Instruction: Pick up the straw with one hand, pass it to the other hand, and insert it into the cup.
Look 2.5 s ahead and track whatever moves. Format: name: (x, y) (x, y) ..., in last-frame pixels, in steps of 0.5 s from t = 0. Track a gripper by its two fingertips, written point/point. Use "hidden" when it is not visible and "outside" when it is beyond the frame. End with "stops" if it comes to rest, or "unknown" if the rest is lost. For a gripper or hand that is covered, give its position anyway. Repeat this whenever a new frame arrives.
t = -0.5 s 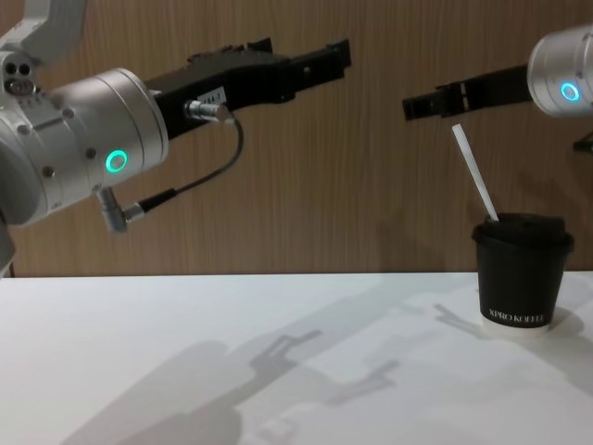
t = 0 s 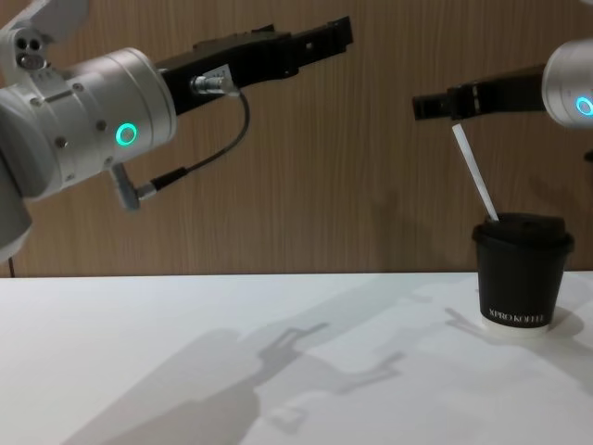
left gripper: (349, 31)/(271, 34) (384, 30)/(309, 30) (409, 27)/(334, 22) (416, 25)/(341, 19) stops
right gripper: (416, 108)/(452, 104) (421, 99)/(460, 98) (421, 95)/(462, 95) stops

